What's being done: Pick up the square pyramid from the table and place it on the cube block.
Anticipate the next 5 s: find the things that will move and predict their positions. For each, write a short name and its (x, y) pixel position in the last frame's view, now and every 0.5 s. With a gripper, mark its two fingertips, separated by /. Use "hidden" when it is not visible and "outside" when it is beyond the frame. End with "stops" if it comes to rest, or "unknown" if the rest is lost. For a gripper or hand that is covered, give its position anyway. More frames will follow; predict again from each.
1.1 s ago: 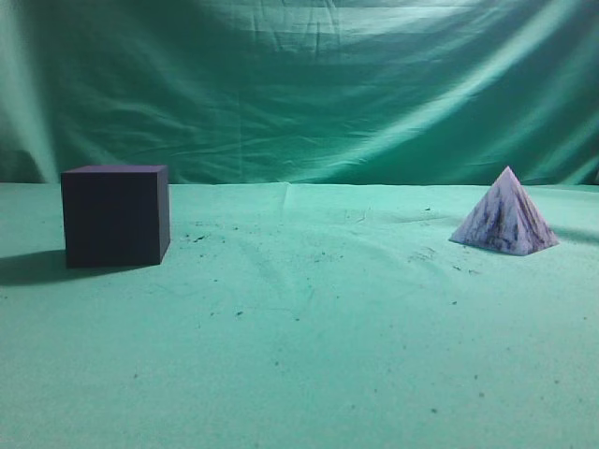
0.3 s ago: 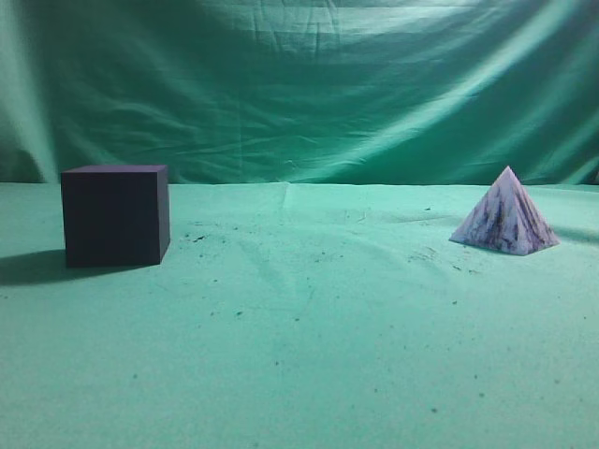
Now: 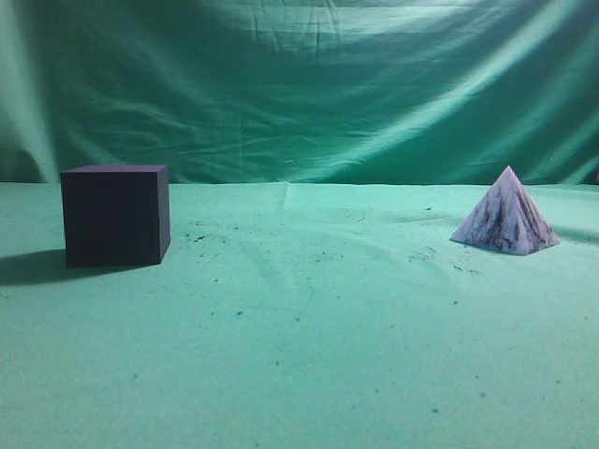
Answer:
marbled square pyramid: (505, 221) (505, 221) (505, 221) (505, 221) (505, 221) (504, 221) (441, 172) (328, 85) (217, 13) (123, 118) (122, 136)
black robot gripper: outside outside outside outside outside (483, 245)/(537, 230) (418, 191)/(476, 181) (303, 96)/(365, 94) (189, 17)/(256, 23) (95, 137)/(166, 128) (93, 146)/(165, 139)

